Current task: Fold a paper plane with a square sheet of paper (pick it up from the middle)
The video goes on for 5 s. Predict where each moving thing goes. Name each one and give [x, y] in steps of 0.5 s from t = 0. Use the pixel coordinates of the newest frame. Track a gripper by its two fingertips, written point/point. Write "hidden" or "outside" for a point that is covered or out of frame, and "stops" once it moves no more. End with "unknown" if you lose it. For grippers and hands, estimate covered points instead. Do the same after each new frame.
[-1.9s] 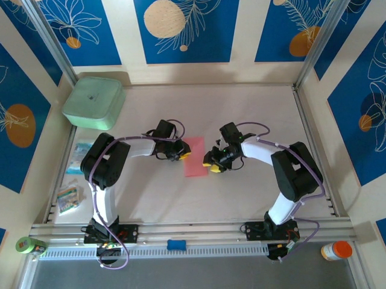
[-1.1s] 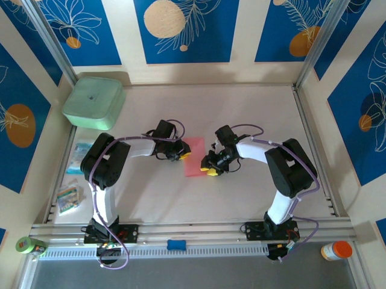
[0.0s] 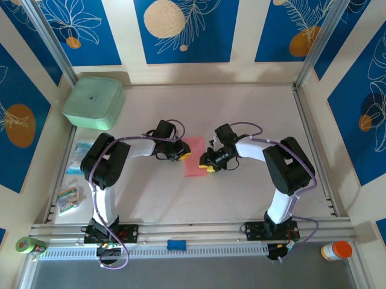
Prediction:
robot's right gripper: [201, 166]/[205, 169] [205, 170]/[205, 170] [210, 172]/[210, 172] [205, 169]/[205, 169] [197, 164]/[197, 164] stops

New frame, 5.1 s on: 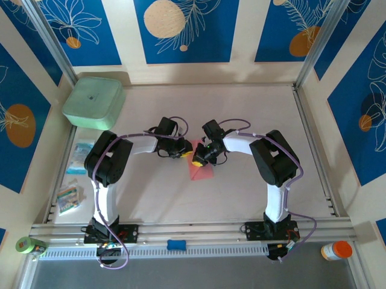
robot's left gripper: [189, 153]/[192, 151] [177, 144]/[181, 141] [175, 149]/[178, 146] [188, 158]/[190, 157] [192, 160]/[192, 160] stops
robot's right gripper: [195, 163]/[195, 163] [191, 161]/[196, 164] [191, 160]/[196, 163] [196, 162]/[196, 162] [196, 162]/[196, 162] [196, 162]/[196, 162] [202, 158]/[202, 158] [197, 159]/[197, 159] [201, 163]/[201, 163] [202, 163]/[202, 163] [197, 162]/[197, 162]

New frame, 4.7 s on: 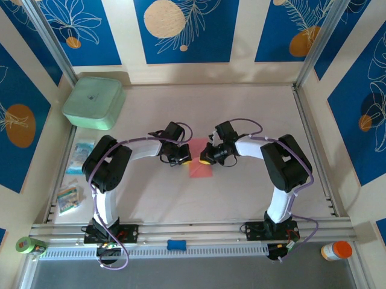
robot's left gripper: [190, 162]/[190, 162] [190, 162]/[190, 162] [190, 155]/[190, 155] [194, 168]/[194, 168] [194, 173]/[194, 173] [191, 175]/[192, 175] [184, 181]/[184, 180] [191, 172]/[191, 172] [189, 173]/[189, 173] [189, 173]/[189, 173] [194, 170]/[195, 170]

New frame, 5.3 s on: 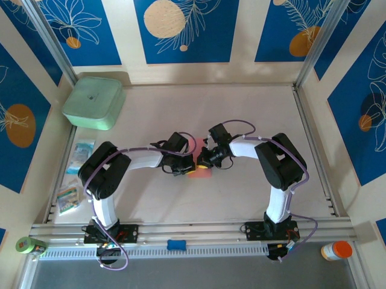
robot's left gripper: [194, 171]/[194, 171] [193, 171]/[193, 171] [193, 171]/[193, 171] [193, 172]/[193, 172] [193, 172]/[193, 171] [193, 172]/[193, 172] [197, 167]/[197, 167] [189, 178]/[189, 178] [191, 167]/[191, 167] [192, 160]/[193, 160] [191, 161]/[191, 161]
robot's right gripper: [199, 165]/[199, 165] [210, 153]/[210, 153] [204, 158]/[204, 158] [201, 165]/[201, 165] [216, 153]/[216, 153] [201, 164]/[201, 164] [201, 163]/[201, 163] [201, 163]/[201, 163] [201, 161]/[202, 161] [206, 154]/[213, 159] [202, 159]/[209, 164]

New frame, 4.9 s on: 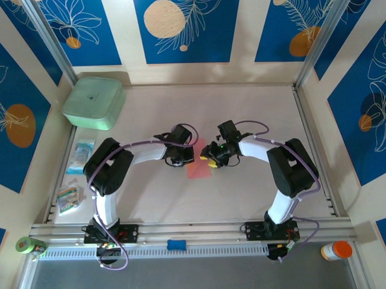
pink folded paper: [197, 158] [197, 157] [198, 157] [198, 157] [199, 152] [200, 147] [199, 143] [199, 138] [198, 138] [193, 140] [180, 141]
robot's left gripper: [191, 161]/[191, 161] [191, 161]/[192, 161] [192, 161]/[193, 160] [192, 161]/[193, 160] [192, 161]/[193, 160] [180, 151]/[185, 147] [187, 152]/[194, 140] [193, 147]/[195, 142] [193, 147]/[195, 143] [193, 145]/[194, 143] [187, 144]/[187, 143]
robot's right gripper: [203, 158]/[209, 163] [202, 159]/[207, 163] [201, 158]/[206, 162] [199, 158]/[204, 161] [199, 159]/[201, 160] [200, 152]/[200, 152] [200, 139]/[200, 139] [199, 138]/[199, 138] [201, 139]/[201, 139] [201, 141]/[202, 142] [210, 139]/[217, 145]

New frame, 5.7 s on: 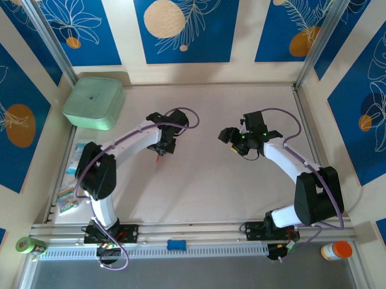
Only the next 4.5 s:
pink folded paper: [162, 144] [171, 157] [171, 157] [177, 156] [187, 155] [191, 155] stops
robot's left gripper: [160, 148]/[161, 149] [178, 159]/[186, 160] [152, 153]/[165, 146] [142, 159]/[159, 148] [151, 159]/[166, 149] [169, 168]/[182, 160] [178, 169]/[184, 166] [178, 170]/[184, 167] [177, 171]/[184, 168] [182, 170]/[189, 167]
robot's right gripper: [221, 139]/[232, 147] [222, 141]/[233, 148] [183, 157]/[190, 158] [173, 164]/[179, 164] [192, 163]/[197, 163] [195, 155]/[200, 156] [196, 160]/[201, 162] stops

